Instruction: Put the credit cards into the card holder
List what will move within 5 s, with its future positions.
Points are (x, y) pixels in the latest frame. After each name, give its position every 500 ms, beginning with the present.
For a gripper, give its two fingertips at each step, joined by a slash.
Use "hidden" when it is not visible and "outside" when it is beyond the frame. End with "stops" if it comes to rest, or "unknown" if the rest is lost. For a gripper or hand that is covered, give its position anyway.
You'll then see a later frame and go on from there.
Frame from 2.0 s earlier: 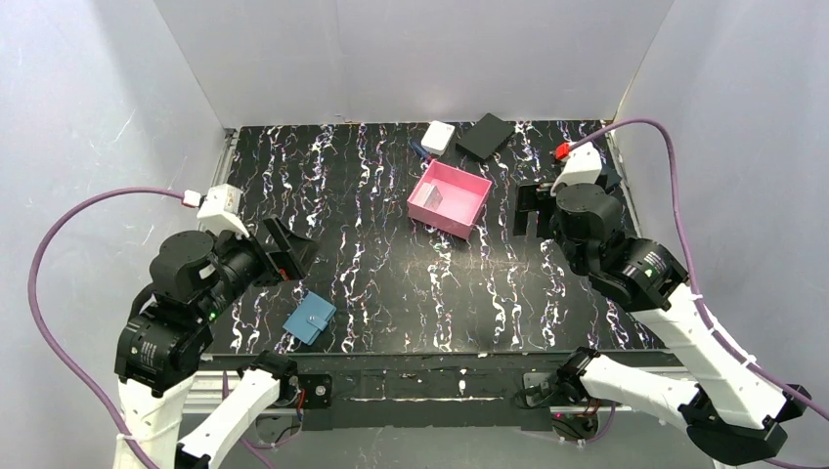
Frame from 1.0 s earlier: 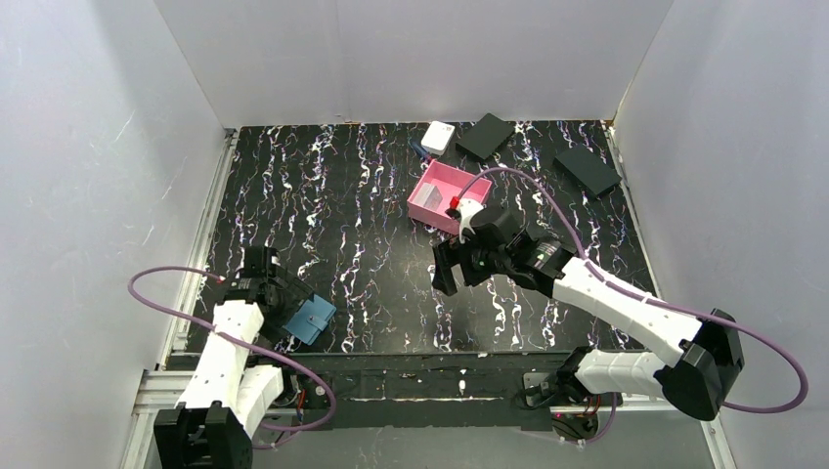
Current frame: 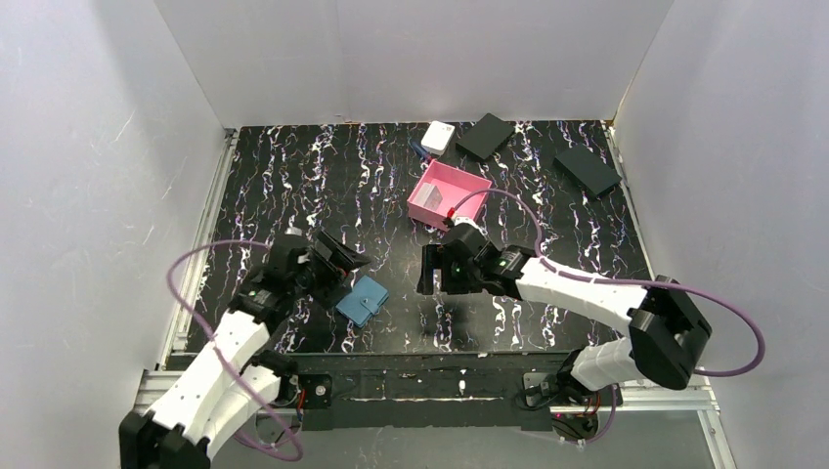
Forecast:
blue card holder: (363, 301) (363, 301) (352, 299) (352, 301) (352, 301) (353, 298) (354, 295) (359, 289) (370, 268) (362, 281) (354, 294)
robot's left gripper: (350, 286)/(369, 261) (315, 273)/(348, 260) (323, 272)/(356, 265) (332, 287)/(360, 278) (332, 304)/(347, 297) (341, 308)/(347, 304) (343, 309)/(348, 306) (346, 302)/(359, 290) (340, 280)/(349, 260) (354, 262)/(354, 257) (342, 273)/(342, 272)
robot's right gripper: (418, 288)/(451, 288) (382, 293)/(404, 303) (373, 293)/(375, 294) (381, 283)/(386, 284) (368, 297)/(385, 299) (361, 302)/(373, 305) (366, 301)/(370, 302) (375, 290)/(375, 290) (390, 268)/(390, 268) (379, 257)/(379, 257) (373, 268)/(390, 265)

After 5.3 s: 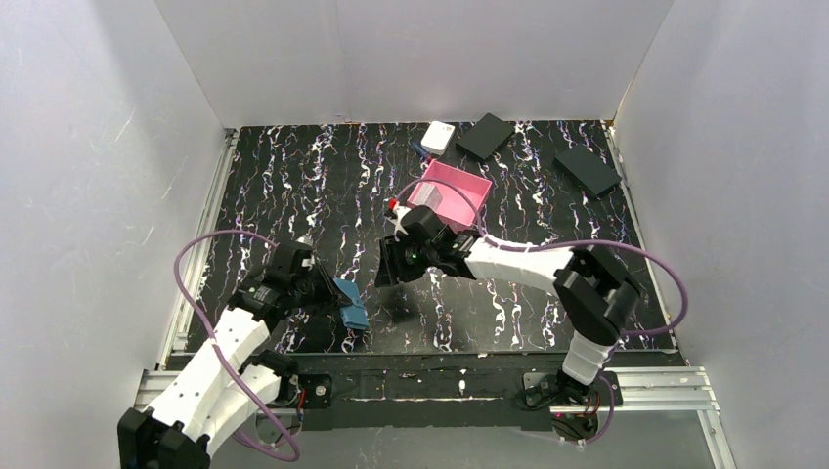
blue card holder: (348, 303) (350, 308) (351, 310) (352, 309) (358, 304) (364, 303) (367, 304) (368, 301) (375, 302) (384, 306) (391, 308)
robot's left gripper: (348, 302)/(349, 302) (350, 308)/(351, 307) (351, 310)/(352, 310) (349, 312)/(351, 311) (357, 306)/(358, 305) (364, 305)/(365, 304) (366, 303)/(367, 303) (366, 296)/(367, 295) (369, 301)/(370, 300) (372, 310)/(381, 304) (363, 315)/(381, 303)
robot's right gripper: (375, 284)/(388, 280) (358, 300)/(365, 300) (353, 307)/(363, 307) (355, 307)/(361, 306) (395, 308)/(407, 293) (383, 312)/(390, 289) (375, 307)/(382, 289) (376, 291)/(378, 289) (393, 283)/(393, 283) (405, 289)/(405, 289) (396, 282)/(396, 282)

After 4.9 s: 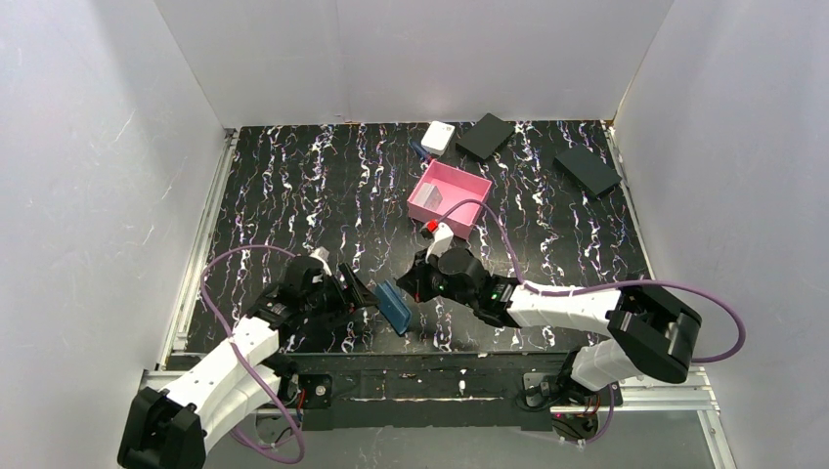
robot's left gripper: (359, 314)/(379, 302) (366, 314)/(387, 300) (369, 311)/(381, 304) (375, 313)/(392, 303) (381, 301)/(406, 291) (380, 298)/(403, 292) (380, 298)/(391, 296) (373, 306)/(378, 304) (369, 314)/(369, 314) (371, 313)/(371, 313) (364, 318)/(364, 318)
robot's right gripper: (398, 281)/(398, 281) (393, 282)/(393, 282) (402, 281)/(402, 281) (418, 287)/(418, 287) (416, 286)/(416, 286) (416, 284)/(416, 284) (417, 286)/(417, 286) (421, 288)/(421, 288) (414, 300)/(430, 290) (395, 311)/(399, 308) (406, 317)/(408, 316)

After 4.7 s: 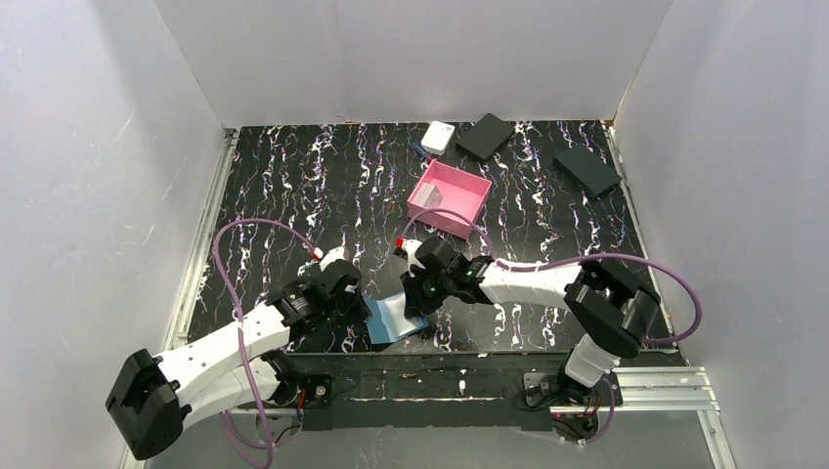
robot's left gripper: (370, 313)/(370, 313) (362, 321)/(362, 321) (361, 321)/(361, 321) (361, 321)/(361, 321) (362, 321)/(362, 321) (366, 319)/(366, 319) (367, 319)/(367, 319) (350, 322)/(361, 319) (378, 316)/(379, 315) (369, 327)/(369, 327) (367, 328)/(367, 328)
robot's right gripper: (405, 315)/(407, 314) (402, 319)/(409, 315) (403, 314)/(413, 310) (402, 319)/(410, 316) (396, 320)/(402, 319) (384, 321)/(390, 321) (376, 332)/(383, 332) (379, 338)/(384, 338) (383, 338)/(383, 338) (392, 328)/(396, 327) (394, 327)/(397, 325)

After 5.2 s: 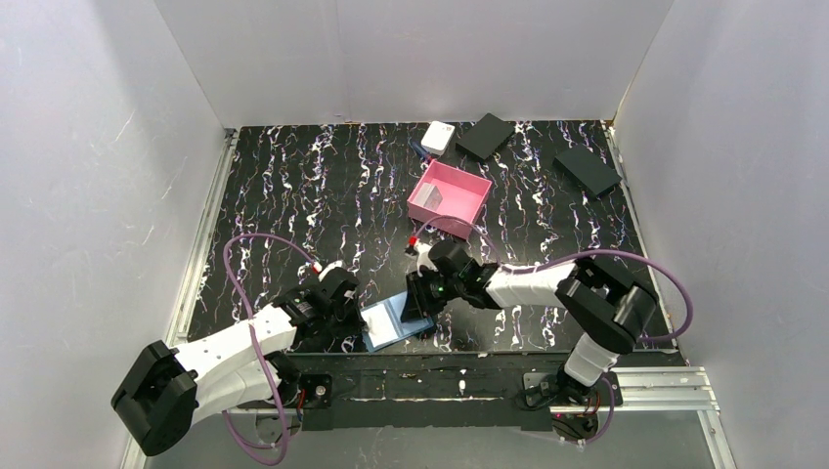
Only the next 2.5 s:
robot's left gripper: (367, 328)/(367, 328) (369, 317)/(371, 316) (376, 309)/(379, 308) (389, 298)/(392, 297) (378, 323)/(378, 322) (372, 329)/(372, 329)
robot's right gripper: (401, 319)/(406, 317) (412, 307)/(419, 303) (407, 288)/(415, 284) (385, 325)/(386, 325) (384, 330)/(385, 330) (397, 315)/(404, 312)

